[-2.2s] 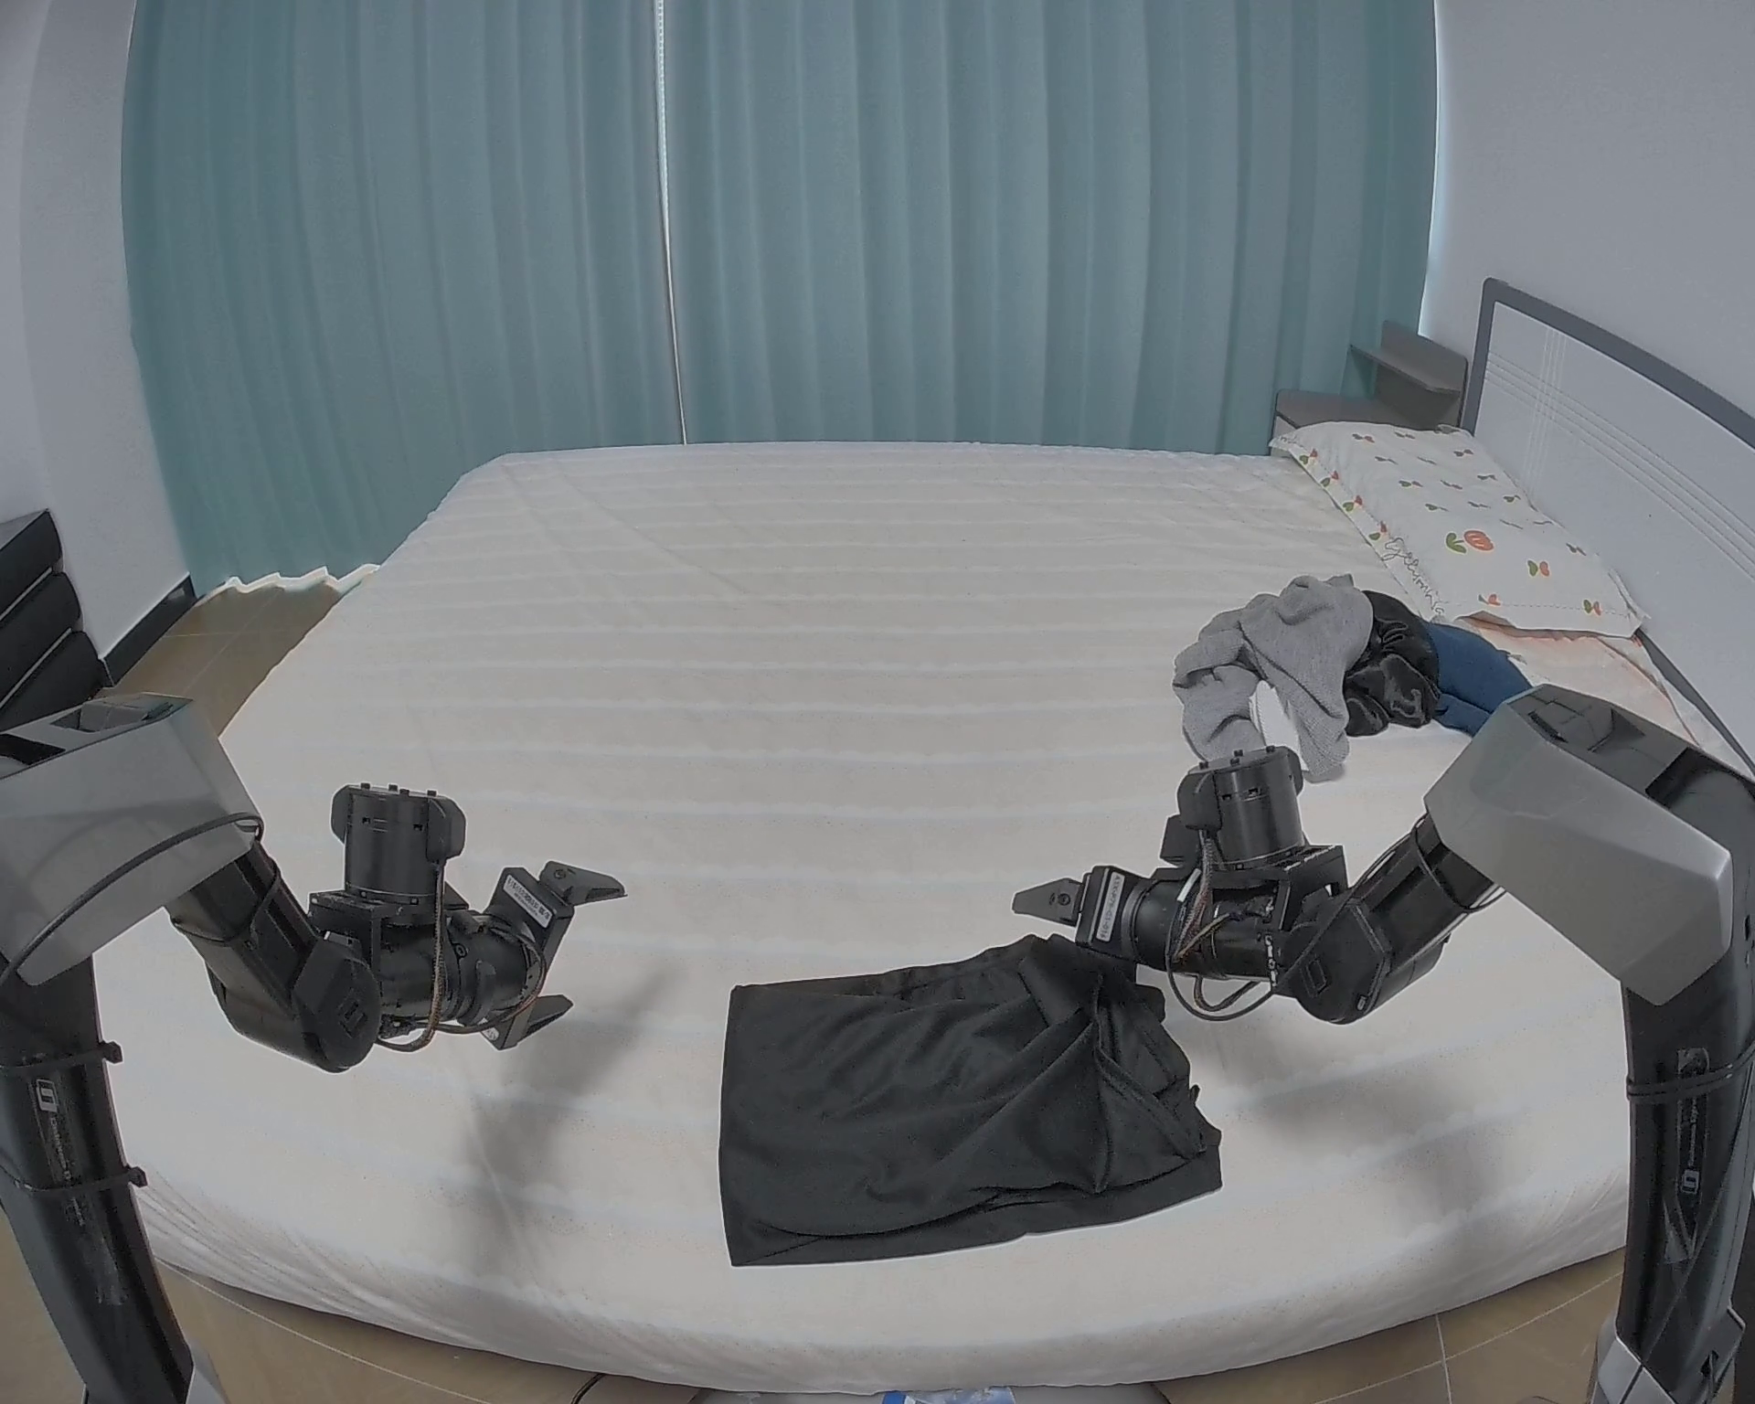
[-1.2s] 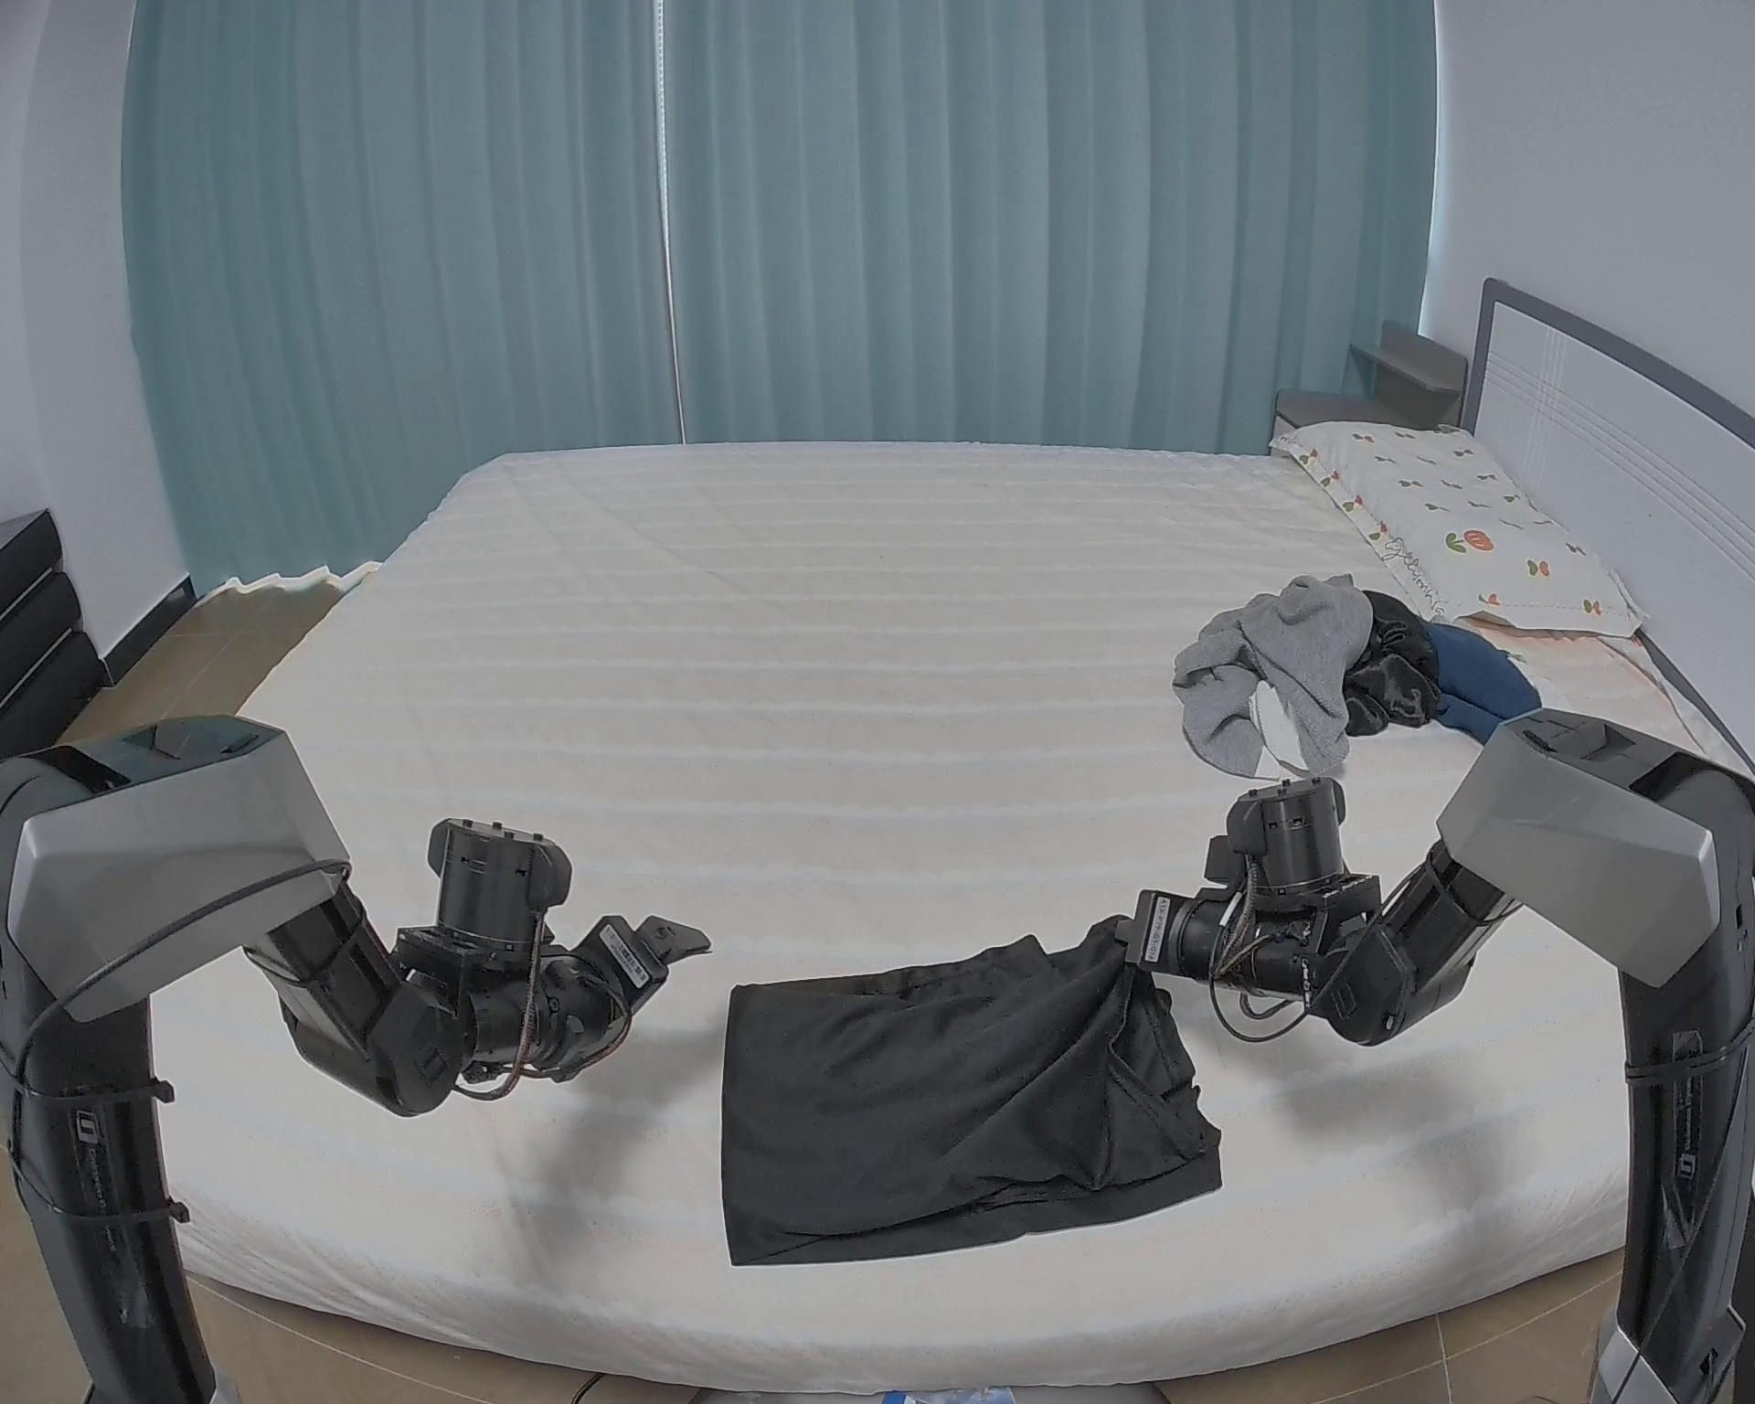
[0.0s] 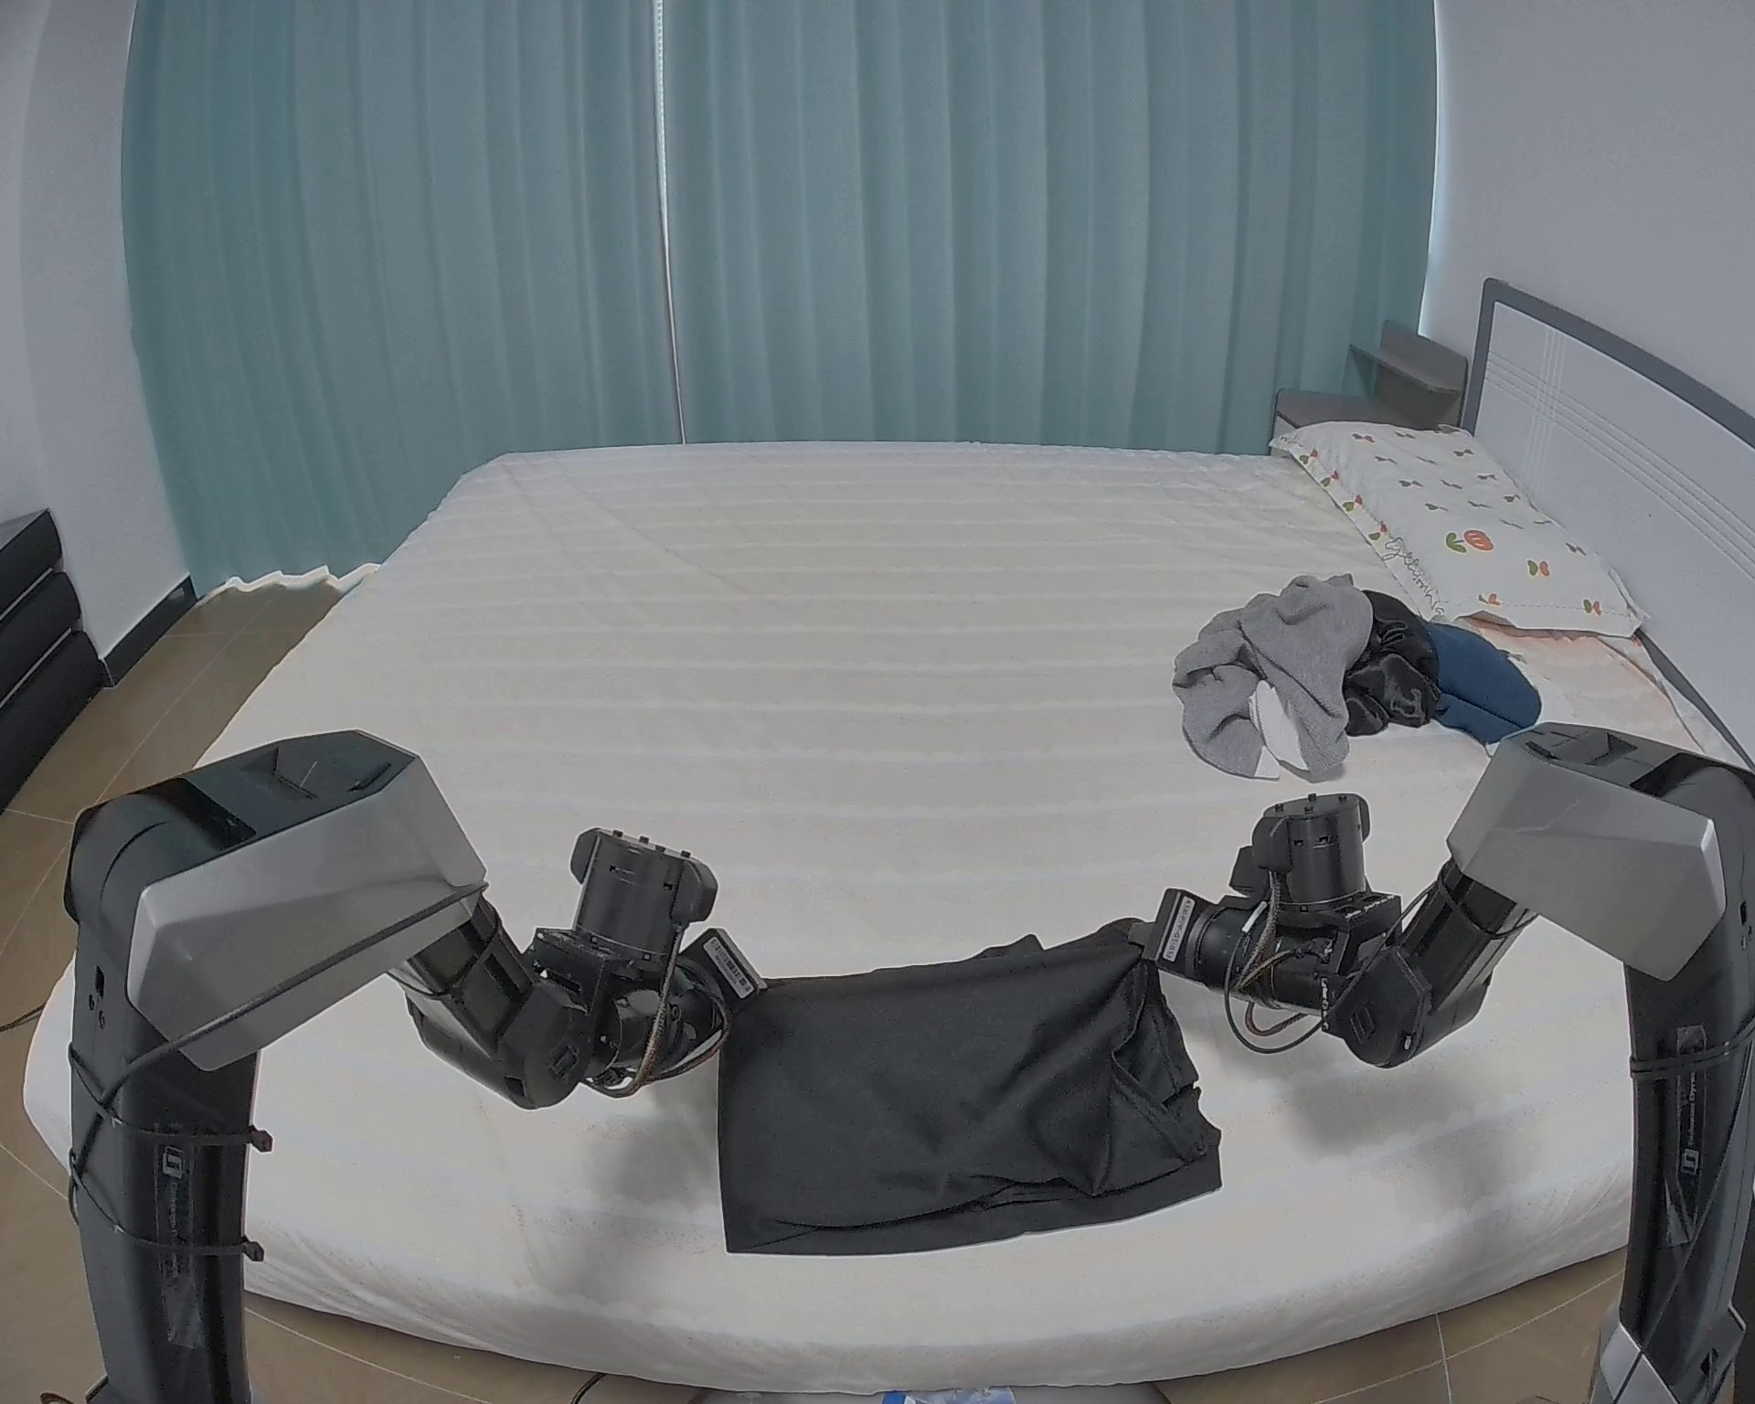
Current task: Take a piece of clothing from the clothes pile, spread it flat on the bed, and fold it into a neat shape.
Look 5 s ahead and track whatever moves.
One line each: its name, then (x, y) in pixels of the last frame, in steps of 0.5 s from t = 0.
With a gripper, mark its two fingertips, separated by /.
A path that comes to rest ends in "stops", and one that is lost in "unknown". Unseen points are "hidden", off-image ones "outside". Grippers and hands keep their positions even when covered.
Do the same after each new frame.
robot's right gripper: (1140, 919)/(1145, 921) (1123, 921)/(1157, 935) (1120, 966)/(1203, 1002) (1114, 1075)/(1193, 1075) (1135, 1106)/(1187, 1098) (1213, 1123)/(1217, 1122) (1232, 1163)/(1236, 1161) (1218, 1167)/(1248, 1152) (1144, 988)/(1219, 1001) (1070, 912)/(1138, 947) (1071, 914)/(1117, 938)

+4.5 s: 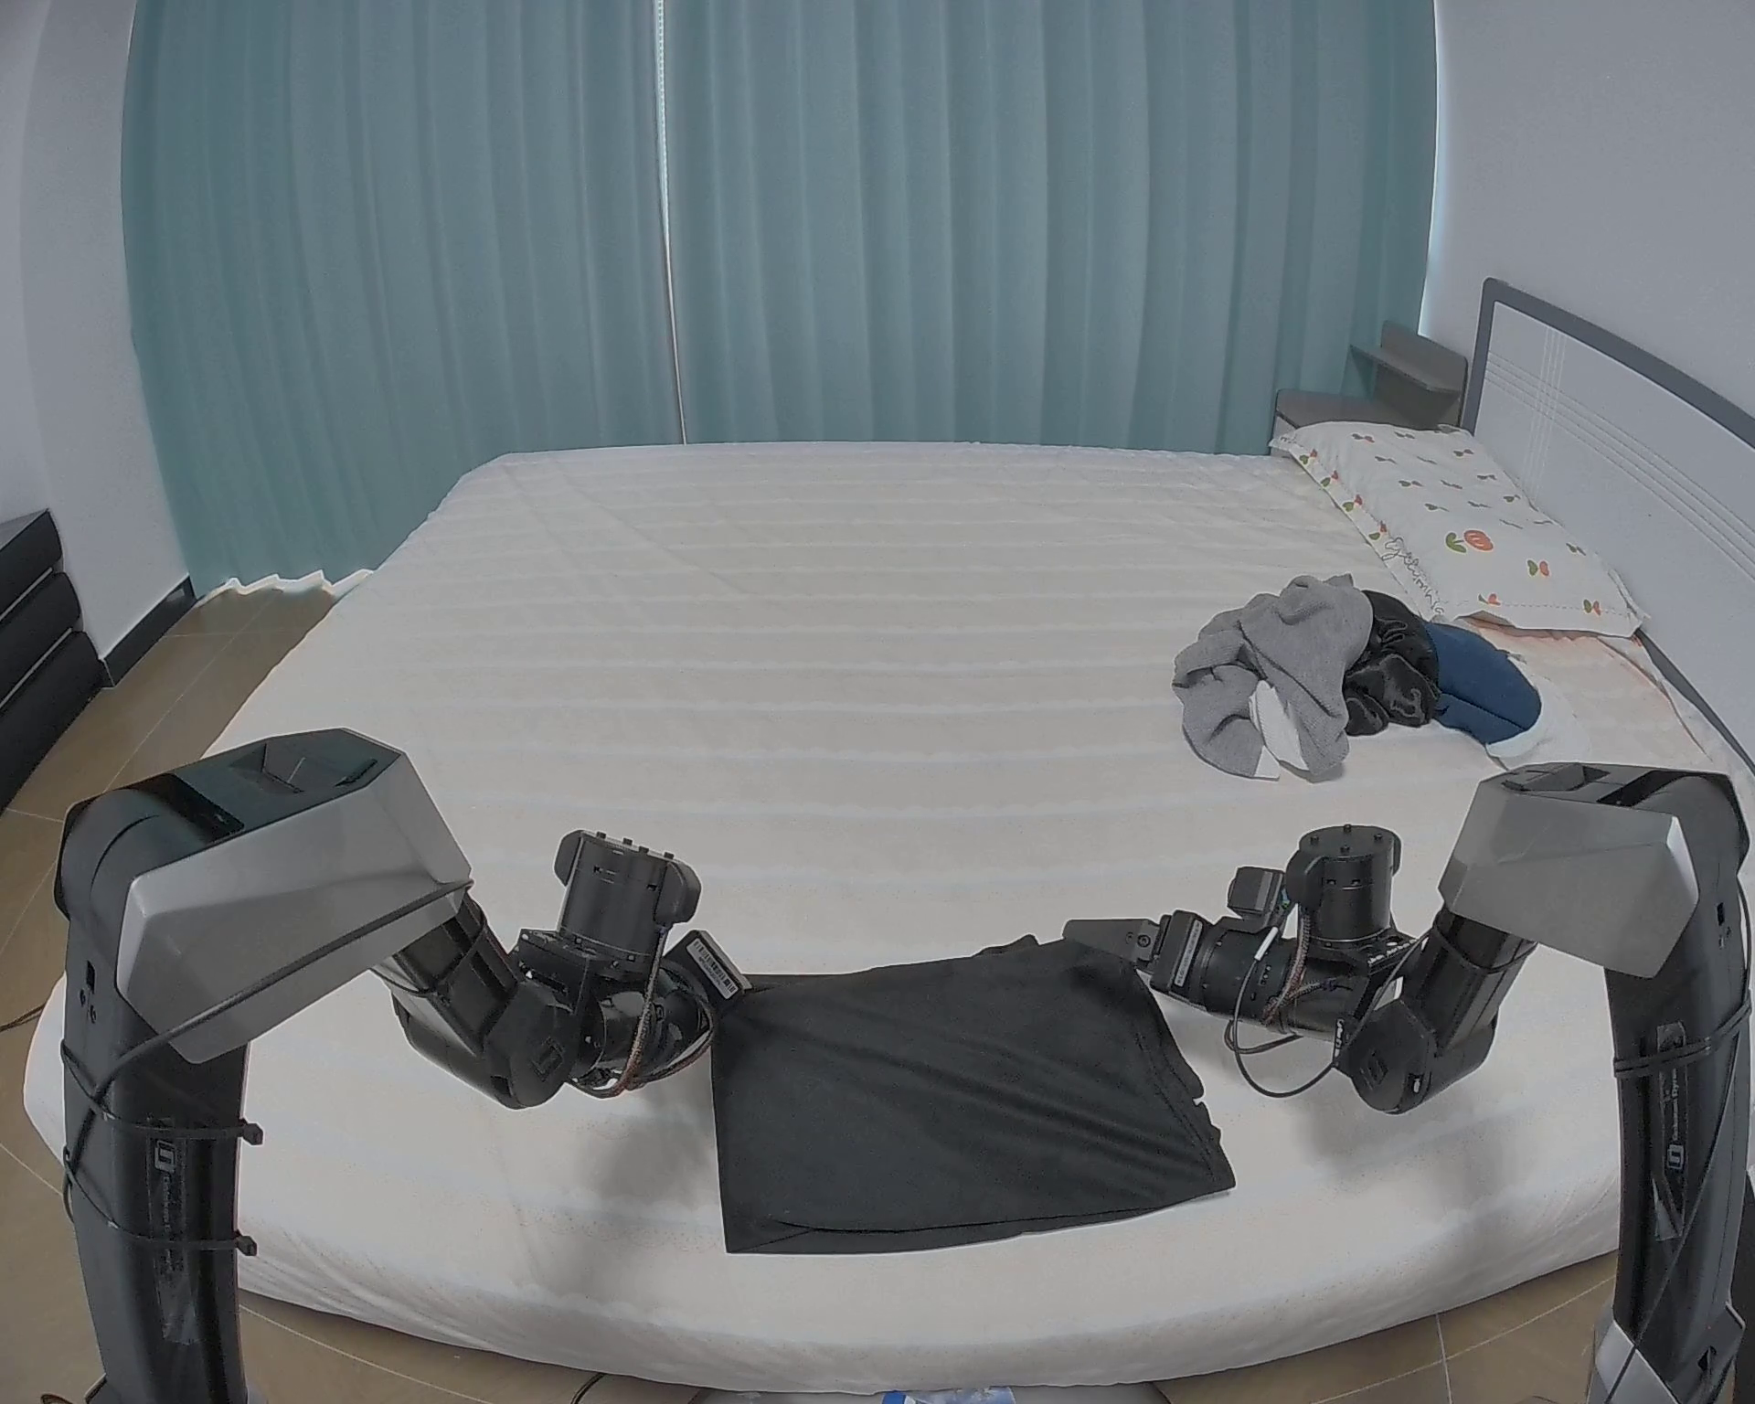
black folded trousers: (960, 1094) (961, 1093) (962, 1092) (964, 1091) (966, 1091) (971, 1089) (971, 1087) (969, 1062) (966, 1038) (964, 1019) (963, 1004)
robot's left gripper: (710, 1005)/(716, 1000) (711, 1005)/(716, 1001) (710, 1003)/(715, 998) (667, 1036)/(752, 957) (655, 1017)/(738, 931) (655, 1022)/(740, 937) (656, 1030)/(739, 944) stops
robot's right gripper: (1070, 912)/(1138, 947) (1071, 914)/(1117, 938) (1123, 920)/(1127, 922) (1123, 919)/(1127, 922) (1134, 911)/(1138, 914) (1130, 906)/(1152, 920) (1126, 955)/(1193, 994) (1130, 997)/(1202, 1023) (1171, 1045)/(1241, 1057) (1157, 1021)/(1226, 1033) (1173, 1035)/(1198, 1040)

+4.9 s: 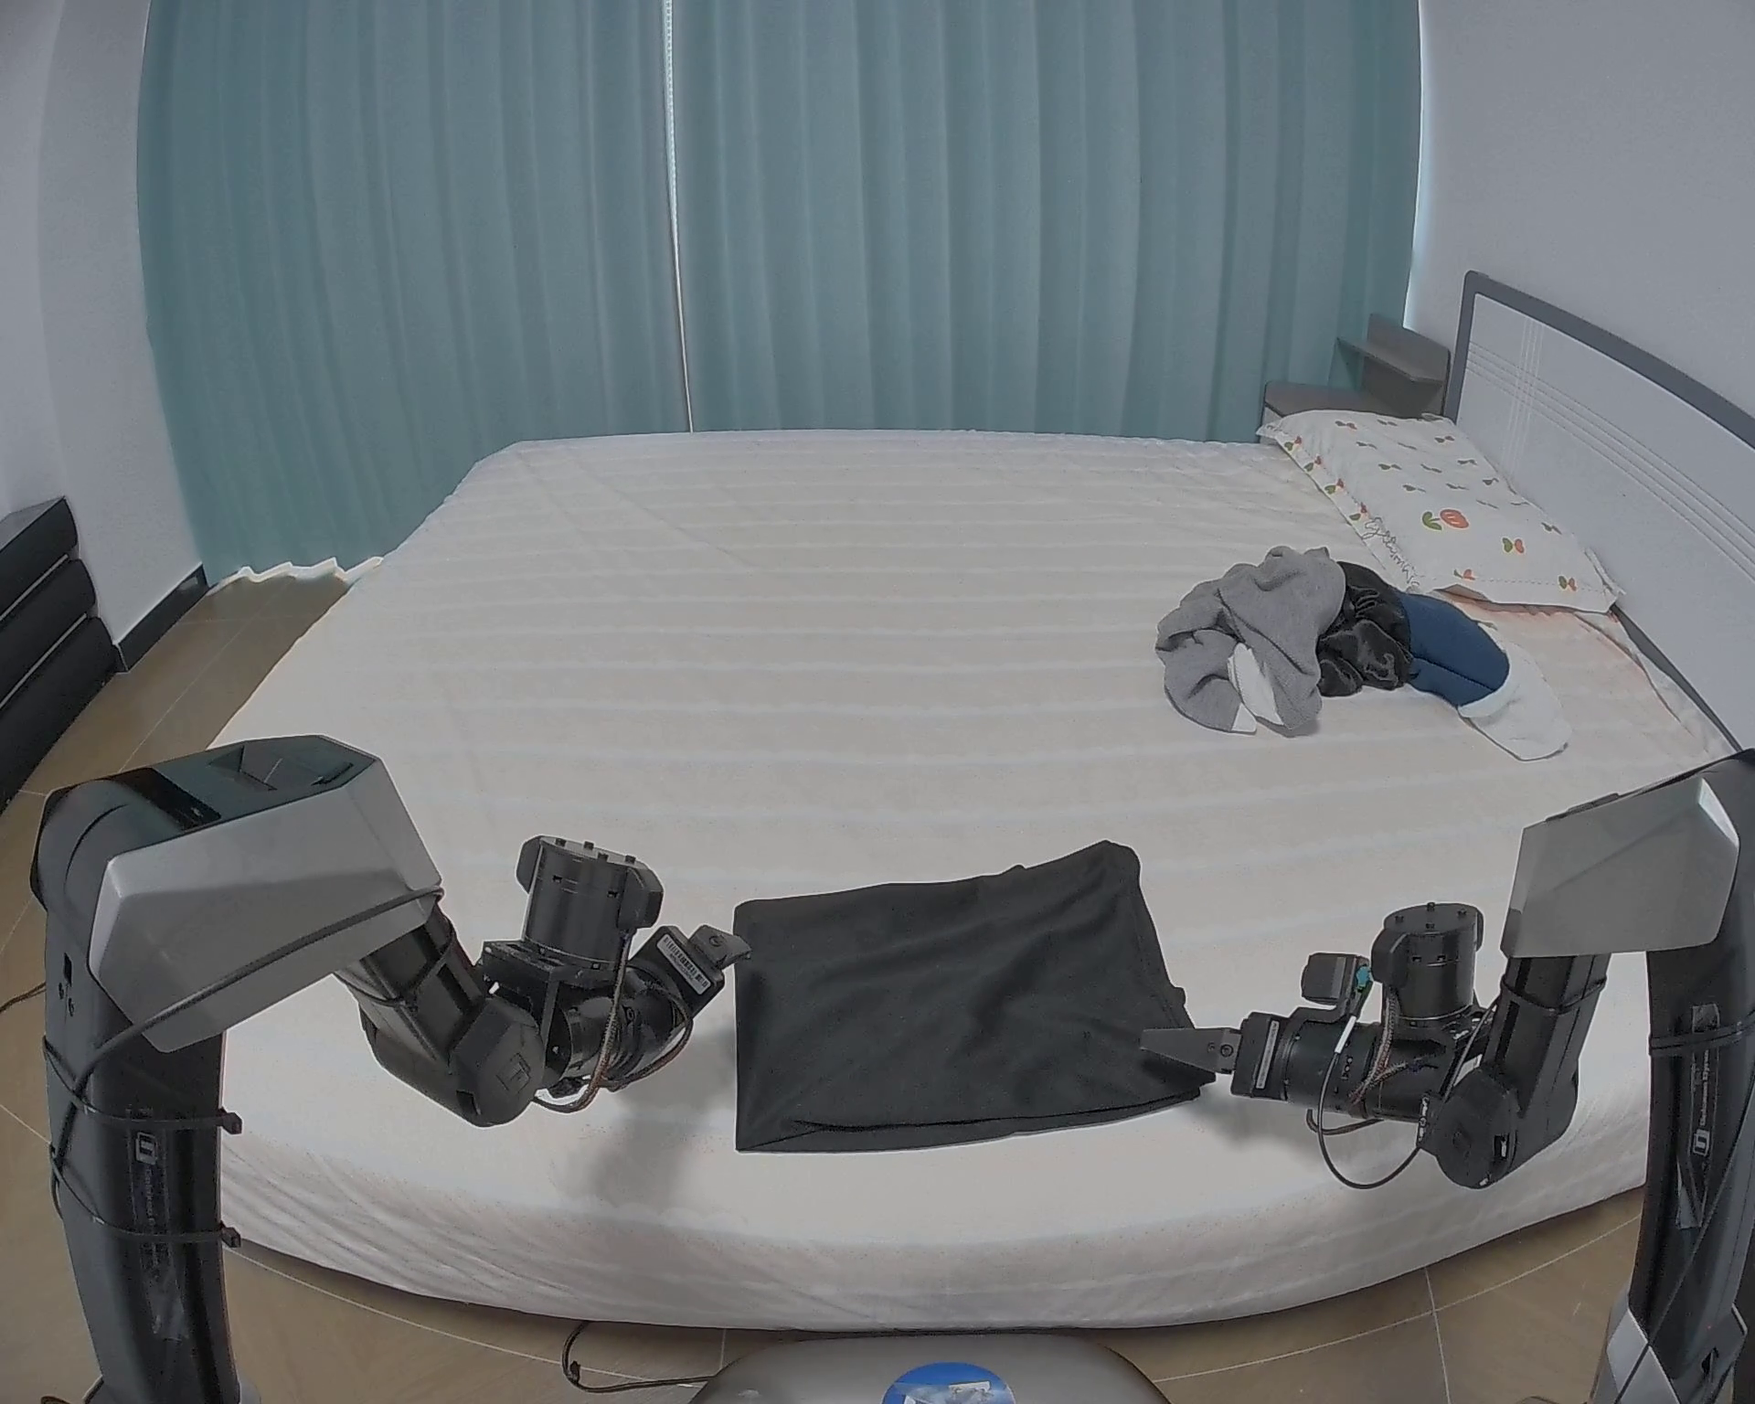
black folded trousers: (962, 1004) (967, 1005) (971, 1006) (971, 1006) (976, 1042) (979, 1067) stops
robot's left gripper: (657, 1038)/(740, 952) (657, 1038)/(740, 952) (656, 1037)/(740, 952) (656, 1037)/(739, 951) (656, 1037)/(739, 951) (656, 1036)/(739, 950) (657, 1036)/(739, 950) (657, 1038)/(740, 952) (679, 1047)/(769, 978) (716, 1059)/(820, 1015) (772, 1045)/(783, 1041)
robot's right gripper: (1155, 1027)/(1207, 1036) (1209, 1048)/(1213, 1049) (1223, 1057)/(1227, 1058) (1184, 1028)/(1254, 1037) (1163, 919)/(1224, 957) (1114, 876)/(1178, 922) (1145, 897)/(1148, 899) (1131, 883)/(1174, 915) (1151, 868)/(1209, 923) stops

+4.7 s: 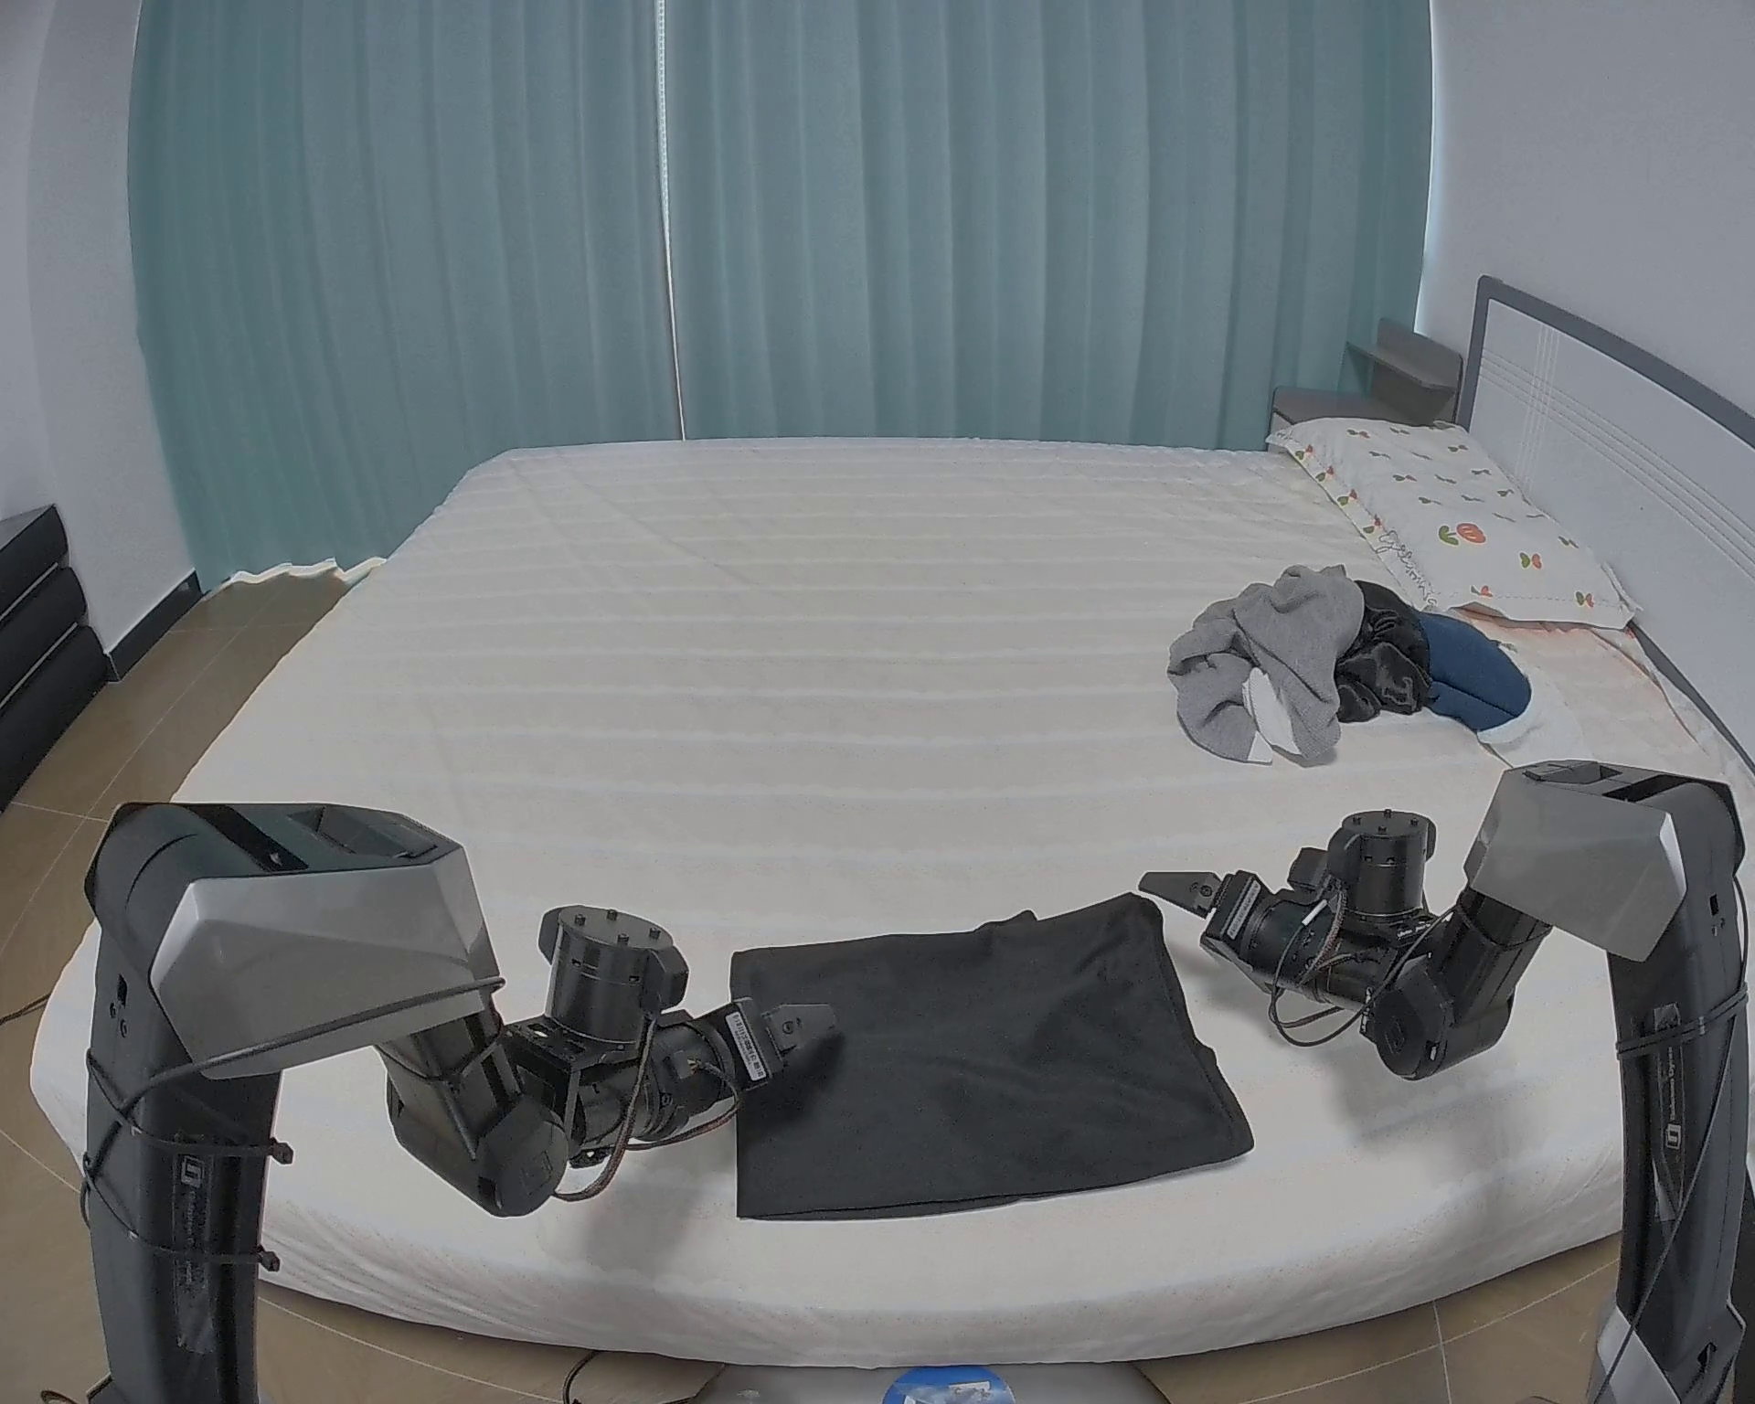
black folded trousers: (979, 1064) (977, 1064) (975, 1064) (973, 1064) (966, 1068) (946, 1073) (936, 1077) (941, 1089) stops
robot's left gripper: (724, 1059)/(824, 1017) (774, 1044)/(780, 1041) (763, 1042)/(770, 1039) (754, 1036)/(760, 1033) (737, 1033)/(743, 1030) (709, 1032)/(715, 1028) (702, 1028)/(708, 1024) (708, 1047)/(737, 1031) (656, 1052)/(754, 993) (541, 959)/(640, 886) (352, 871)/(467, 803)
robot's right gripper: (1149, 869)/(1207, 924) (1155, 865)/(1213, 921) (1171, 857)/(1226, 917) (1171, 859)/(1226, 919) (1171, 861)/(1225, 921) (1171, 865)/(1225, 925) (1171, 861)/(1226, 922) (1169, 863)/(1224, 923) (1160, 854)/(1219, 915) (1223, 857)/(1297, 904) (1387, 796)/(1462, 827)

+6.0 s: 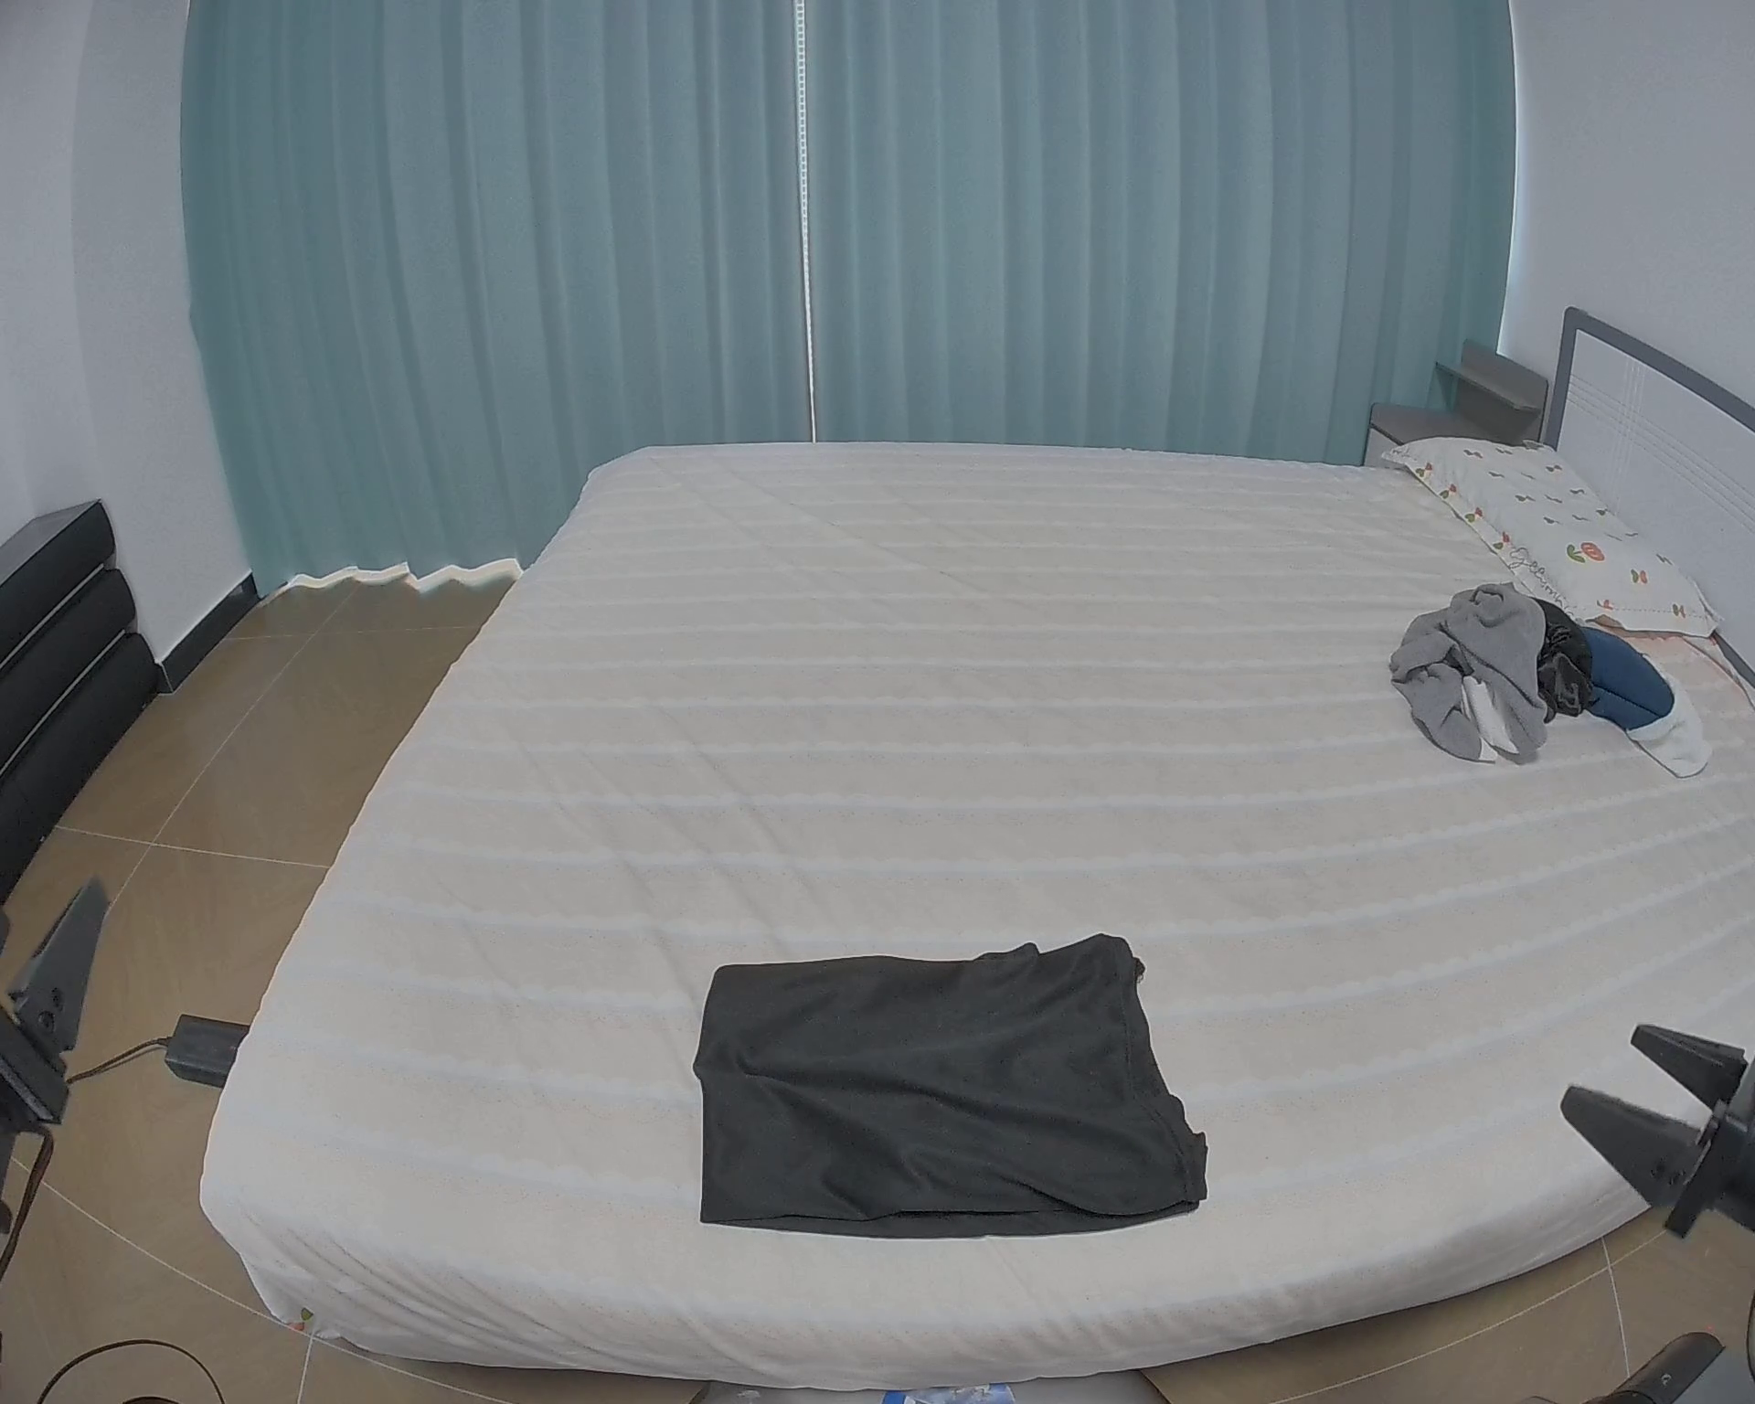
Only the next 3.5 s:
robot's left gripper: outside/(83, 902) outside outside/(16, 1097) outside/(98, 1146) (56, 1146)/(176, 1209) (97, 1175)/(222, 1249) (87, 1169)/(211, 1239) (87, 1169)/(211, 1239)
robot's right gripper: (1585, 1098)/(1649, 1040) (1708, 1227)/outside (1688, 1237)/outside (1693, 1157)/outside (1639, 1190)/(1736, 1116) stops

